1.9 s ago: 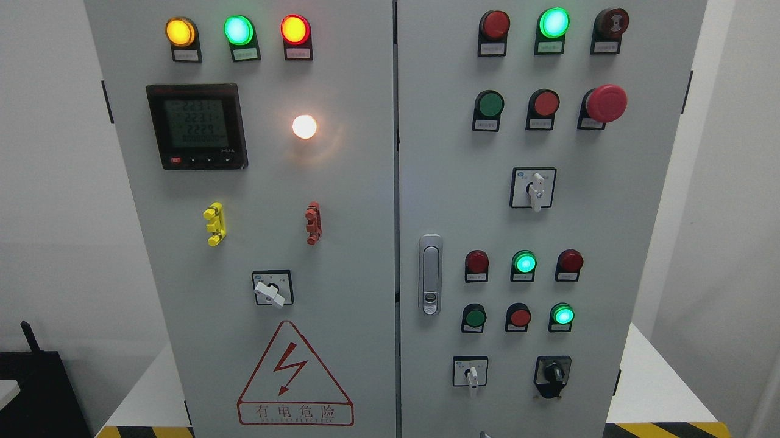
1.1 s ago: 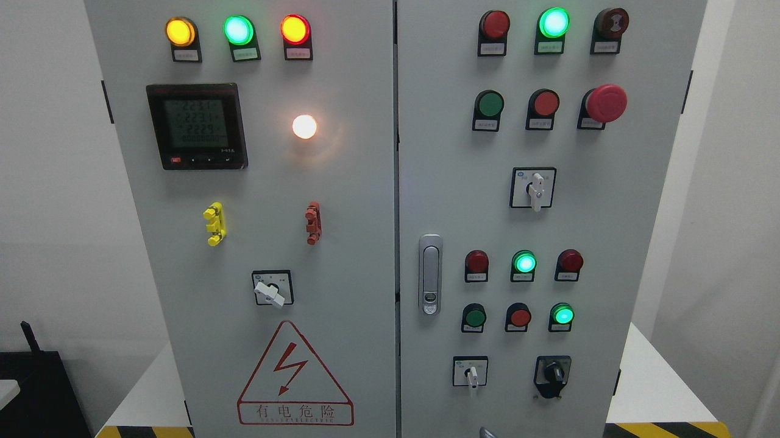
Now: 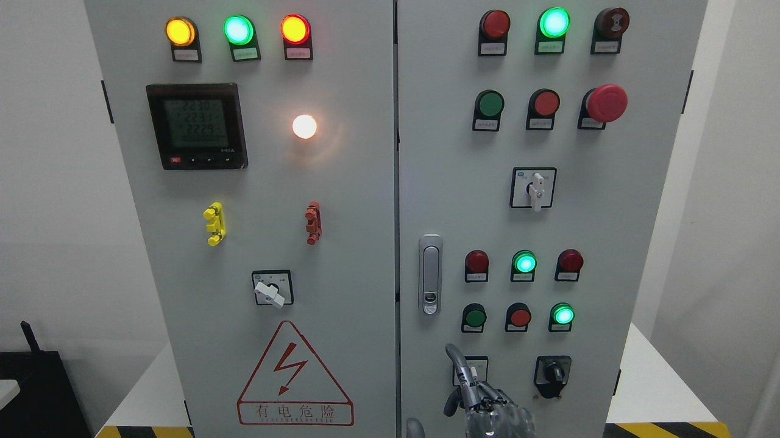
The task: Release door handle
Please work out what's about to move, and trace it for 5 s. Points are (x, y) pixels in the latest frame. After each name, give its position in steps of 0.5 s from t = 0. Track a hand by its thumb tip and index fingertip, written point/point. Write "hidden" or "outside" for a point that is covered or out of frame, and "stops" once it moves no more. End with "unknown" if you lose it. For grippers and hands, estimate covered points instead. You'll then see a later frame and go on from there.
grey robot hand: (412, 421)/(448, 347) (399, 393)/(429, 322) (399, 380)/(427, 311) (400, 376)/(428, 310) (403, 374)/(429, 309) stops

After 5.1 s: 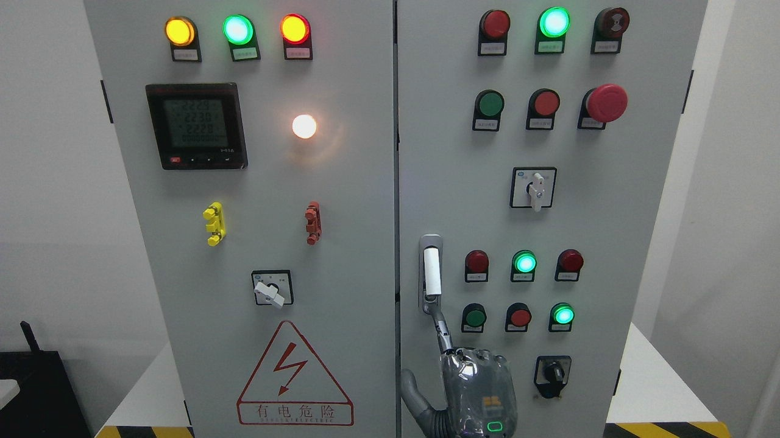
grey robot hand: (406, 371)/(430, 307) (403, 374)/(428, 313) (413, 378)/(431, 342) (420, 375)/(444, 353) (415, 357)/(451, 356) (409, 344)/(452, 358) (405, 337)/(449, 354) (405, 324)/(448, 341) (407, 310)/(447, 326) (406, 302)/(446, 318) (407, 297)/(446, 314)

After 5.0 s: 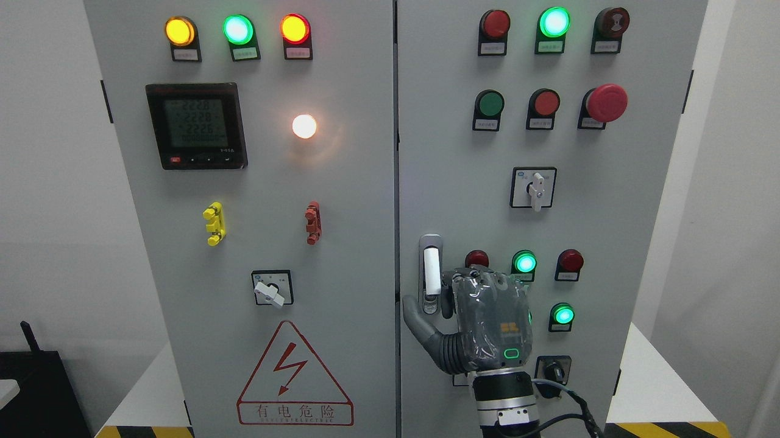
grey robot hand: (407, 297)/(446, 314) (411, 296)/(448, 314) (413, 296)/(450, 314) (417, 294)/(452, 313) (420, 292)/(454, 312) (423, 291)/(457, 312) (428, 289)/(461, 310) (433, 287)/(467, 309) (441, 284)/(473, 306) (444, 283)/(477, 306) (448, 281)/(480, 305)

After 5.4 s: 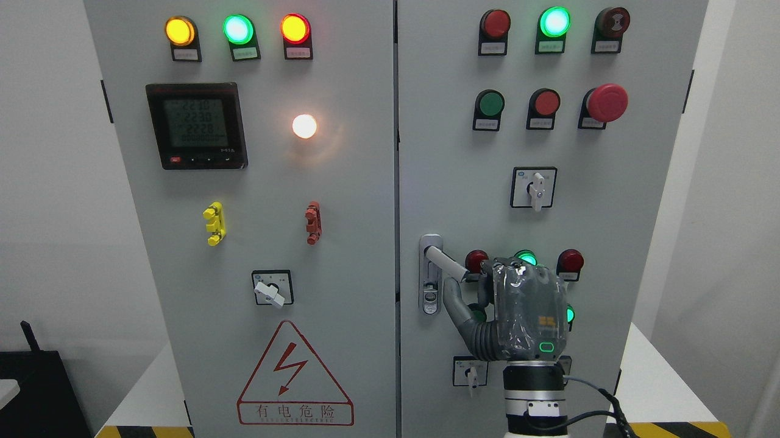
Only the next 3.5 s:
grey robot hand: (451, 280)/(483, 304) (453, 276)/(485, 301) (454, 272)/(487, 298) (456, 282)/(488, 308) (457, 294)/(489, 322) (474, 330)/(498, 337) (505, 339)/(524, 298) (528, 353)/(563, 276)

